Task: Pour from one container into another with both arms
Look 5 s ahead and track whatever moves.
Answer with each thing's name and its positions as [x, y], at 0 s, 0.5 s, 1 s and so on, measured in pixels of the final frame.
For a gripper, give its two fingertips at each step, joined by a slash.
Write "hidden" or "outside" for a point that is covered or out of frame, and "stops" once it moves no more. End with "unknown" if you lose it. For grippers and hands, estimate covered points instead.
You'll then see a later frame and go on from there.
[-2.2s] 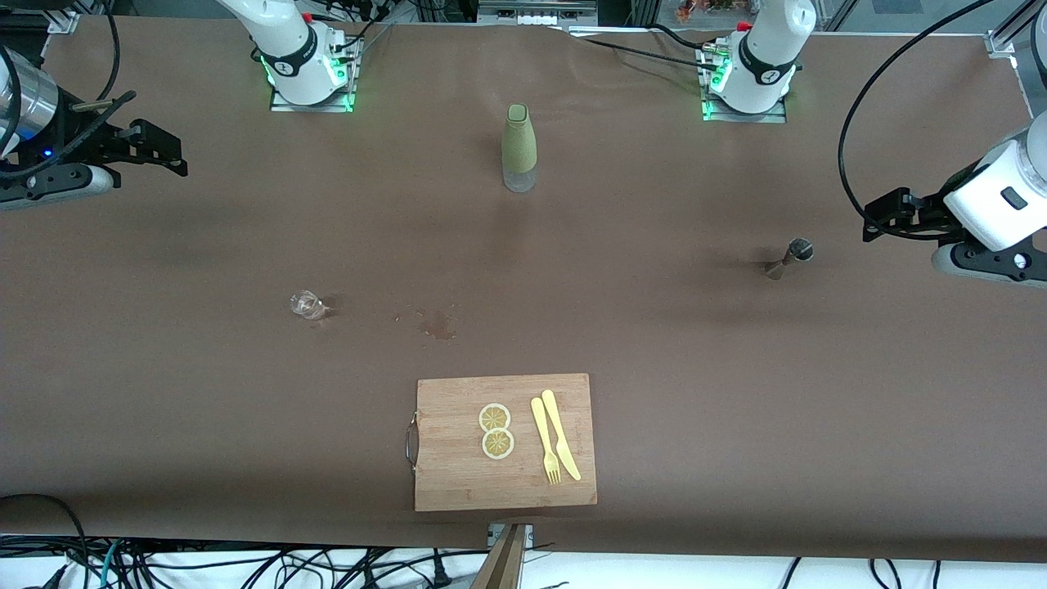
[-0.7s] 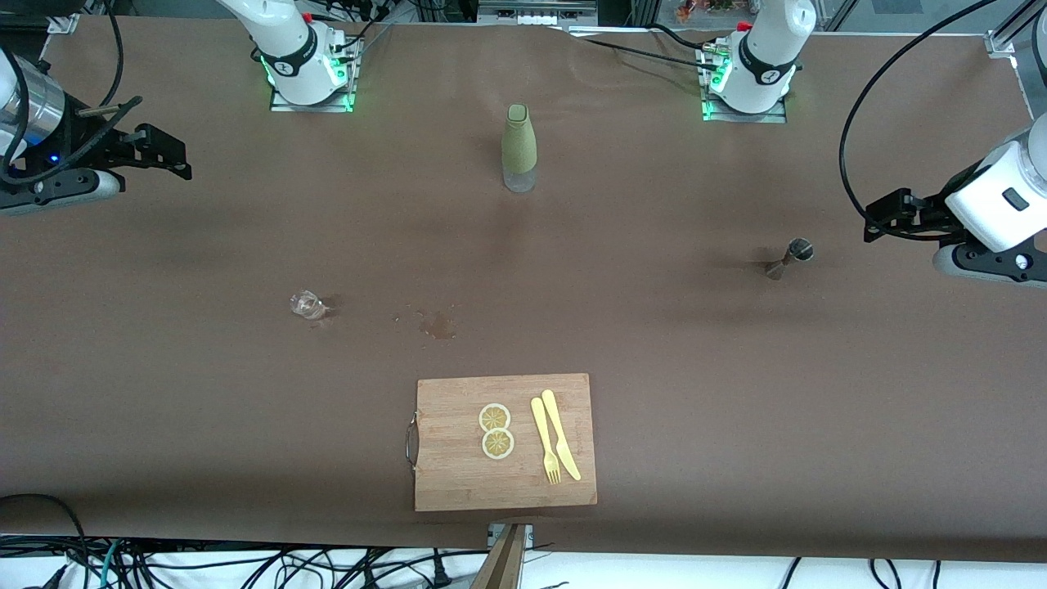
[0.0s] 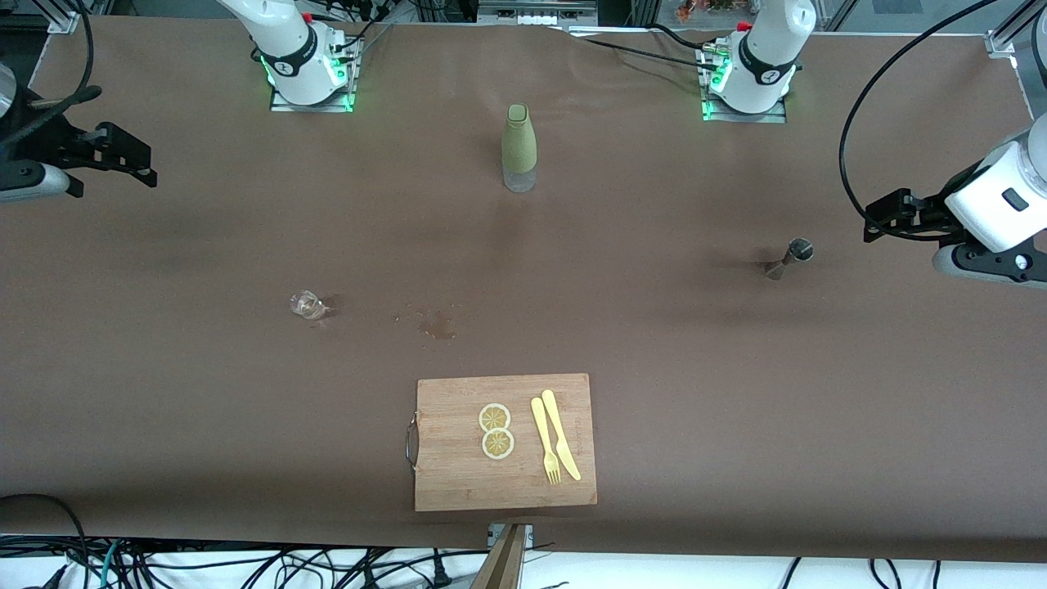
robot's left gripper: [868, 235]/[938, 245] [866, 236]/[935, 247] [865, 240]/[933, 250] [855, 244]/[922, 255] [855, 245]/[921, 255] [867, 245]/[930, 265] [898, 243]/[934, 284] [901, 225]/[905, 276] [871, 210]/[865, 257] [855, 216]/[855, 259] [817, 236]/[821, 277]
robot's right gripper: [82, 191]/[150, 182] [91, 193]/[160, 182] [93, 192]/[161, 181] [97, 192]/[165, 181] [115, 197]/[178, 186] [142, 212]/[200, 194] [170, 262]/[210, 222] [192, 299]/[208, 250] [241, 322]/[244, 274] [274, 329]/[275, 286] [296, 335]/[298, 294]

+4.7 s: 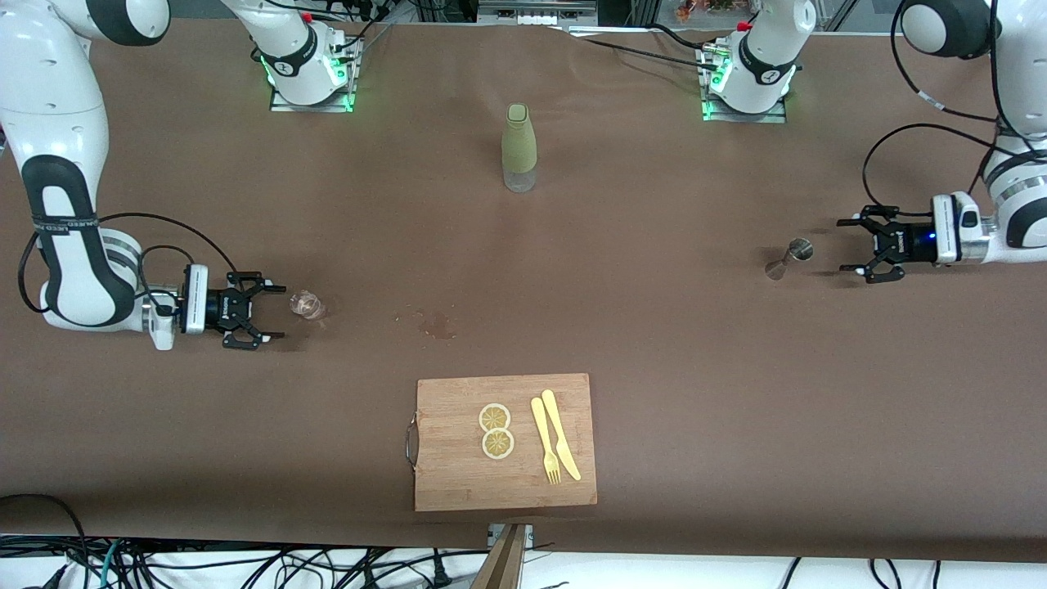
small clear glass cup: [308, 306] [308, 306] [308, 306] [309, 306] [311, 310] [312, 315] [311, 318] [313, 326] [326, 332] [368, 331] [416, 329]
metal jigger: [790, 259] [790, 259] [790, 259] [790, 259] [790, 259] [773, 264] [744, 273] [683, 282] [612, 286] [551, 282] [499, 277]
robot's left gripper: [837, 226]/[840, 268] [805, 240]/[809, 281] [791, 243]/[794, 283] [783, 243]/[785, 282] [777, 254]/[778, 271] [777, 258]/[777, 267] [738, 267]/[738, 276] [667, 285]/[666, 294] [601, 286]/[600, 295] [533, 282]/[532, 291] [495, 277]/[494, 287]
robot's right gripper: [283, 333]/[285, 291] [304, 337]/[307, 295] [320, 337]/[322, 297] [324, 336]/[326, 297] [335, 330]/[336, 304] [337, 325]/[337, 310] [338, 325]/[339, 313] [337, 334]/[338, 322] [357, 343]/[358, 329] [402, 343]/[403, 329] [440, 344]/[443, 330]

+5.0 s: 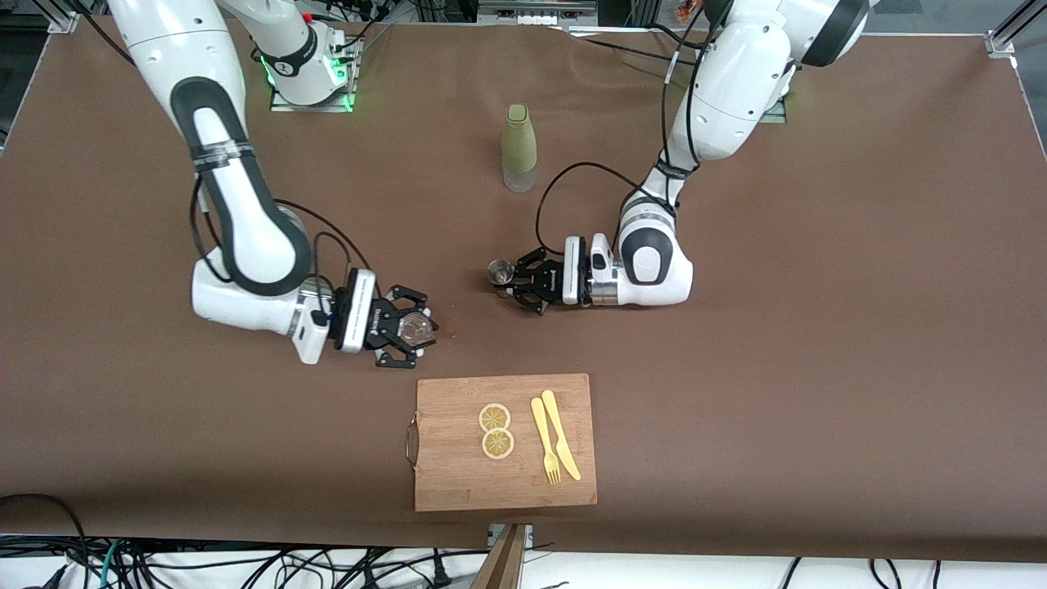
small clear glass cup: [416, 329] [452, 309] [438, 288] [428, 276] [429, 270] [436, 267] [442, 267] [443, 267] [443, 268] [438, 267] [420, 264]
metal jigger: [499, 276] [485, 282] [476, 291] [469, 294] [465, 294] [464, 294] [463, 294] [463, 294] [463, 294] [463, 296] [477, 306]
robot's left gripper: [495, 277]/[495, 287] [479, 284]/[479, 294] [473, 296]/[473, 305] [464, 295]/[464, 305] [464, 297]/[464, 306] [463, 299]/[463, 308] [460, 296]/[461, 305] [460, 296]/[461, 306] [461, 296]/[461, 306] [460, 297]/[461, 306] [470, 307]/[471, 317]
robot's right gripper: [440, 344]/[442, 330] [474, 326]/[476, 312] [456, 304]/[458, 290] [444, 293]/[446, 280] [442, 287]/[443, 274] [448, 283]/[449, 269] [449, 282]/[451, 269] [451, 282]/[454, 268] [453, 281]/[456, 268] [449, 288]/[453, 274] [440, 286]/[445, 270]

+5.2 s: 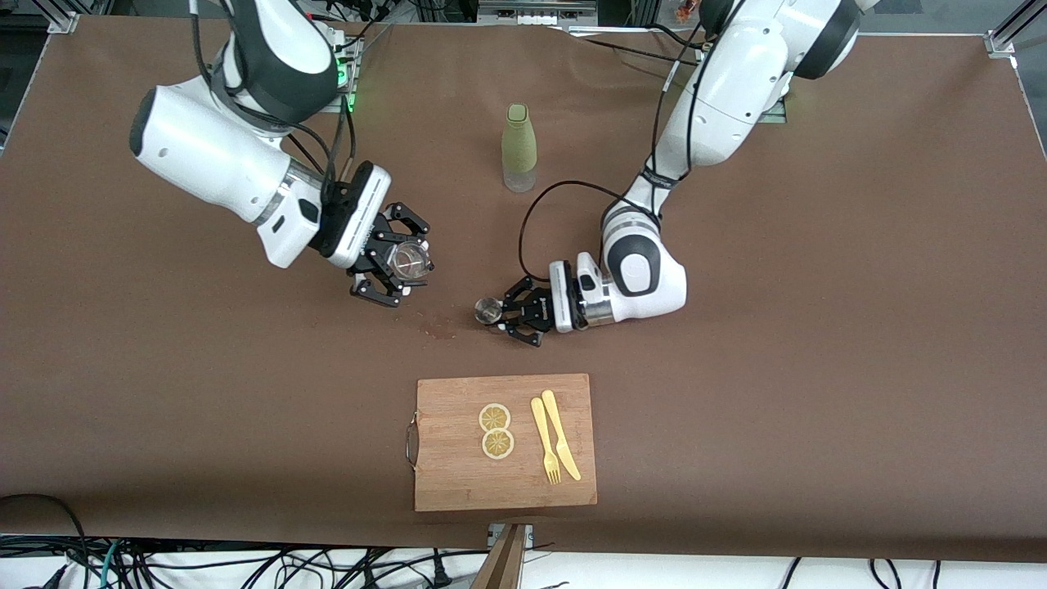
small clear glass cup: [409, 262] [364, 276] [315, 295] [300, 305] stops
metal jigger: [487, 313] [552, 308] [637, 301] [732, 280] [777, 264] [783, 268] [790, 271] stops
robot's left gripper: [484, 315]/[485, 325] [535, 308]/[536, 318] [629, 300]/[629, 310] [726, 277]/[725, 286] [771, 263]/[771, 272] [781, 266]/[780, 275] [780, 270]/[780, 279] [776, 274]/[776, 283] [790, 268]/[788, 301] [846, 270]/[840, 311] [875, 271]/[878, 314]
robot's right gripper: [430, 289]/[436, 273] [403, 300]/[410, 282] [350, 315]/[353, 299] [328, 318]/[330, 304] [330, 314]/[331, 302] [334, 313]/[334, 298] [329, 318]/[331, 291] [310, 322]/[313, 293] [263, 330]/[263, 298] [189, 321]/[192, 282] [126, 285]/[143, 243]

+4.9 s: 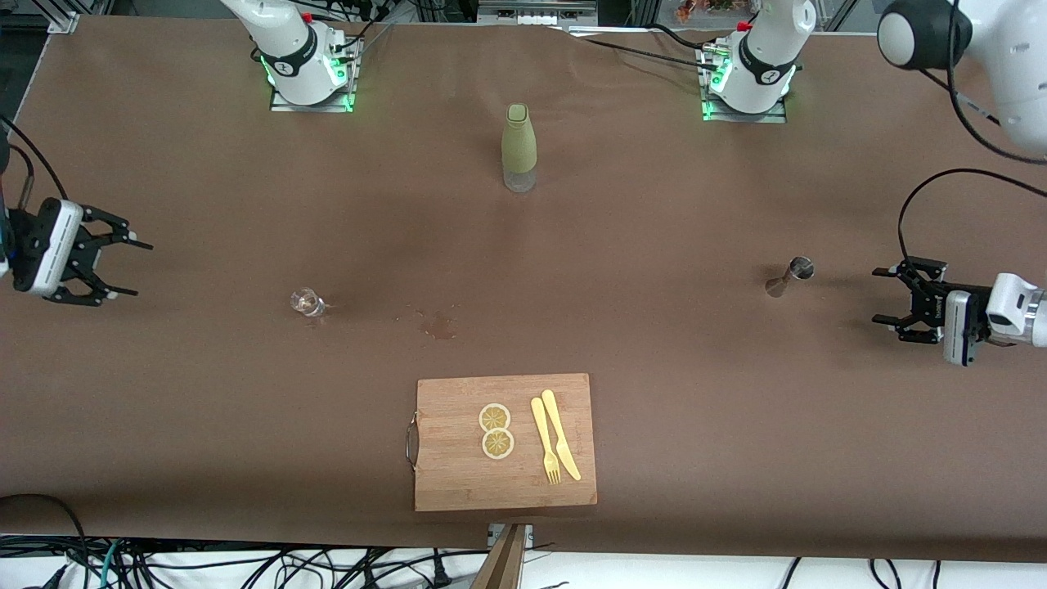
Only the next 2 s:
robot's left gripper: [874, 273]/[873, 316] [857, 258]/[879, 295] [862, 231]/[905, 270] [909, 242]/[971, 270] [886, 217]/[948, 223]
robot's right gripper: [135, 293]/[149, 251] [104, 249]/[142, 211] [107, 193]/[165, 163] [90, 192]/[152, 166] [85, 208]/[150, 182]

